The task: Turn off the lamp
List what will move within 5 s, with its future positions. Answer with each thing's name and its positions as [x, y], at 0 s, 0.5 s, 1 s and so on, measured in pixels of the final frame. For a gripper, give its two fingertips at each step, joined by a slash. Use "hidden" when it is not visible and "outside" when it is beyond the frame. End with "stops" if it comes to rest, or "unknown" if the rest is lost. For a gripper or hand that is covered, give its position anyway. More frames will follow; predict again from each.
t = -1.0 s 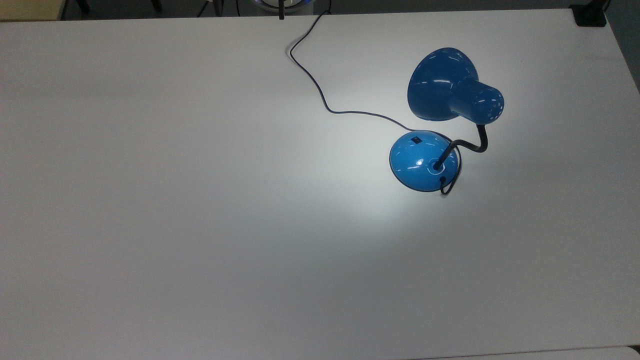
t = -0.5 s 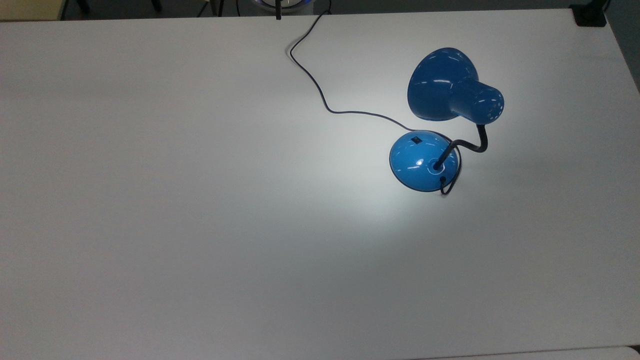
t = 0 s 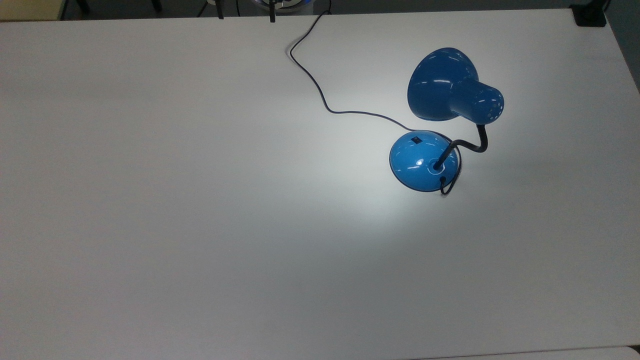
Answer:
gripper: [224, 13]/[272, 17] [248, 20]/[249, 20] [250, 21]/[250, 21] [277, 51]/[277, 51] [332, 78]/[333, 78] [380, 104]/[380, 104] [404, 131]/[404, 131] [416, 135]/[416, 135] [416, 136]/[416, 136] [413, 138]/[413, 138] [395, 130]/[395, 130]

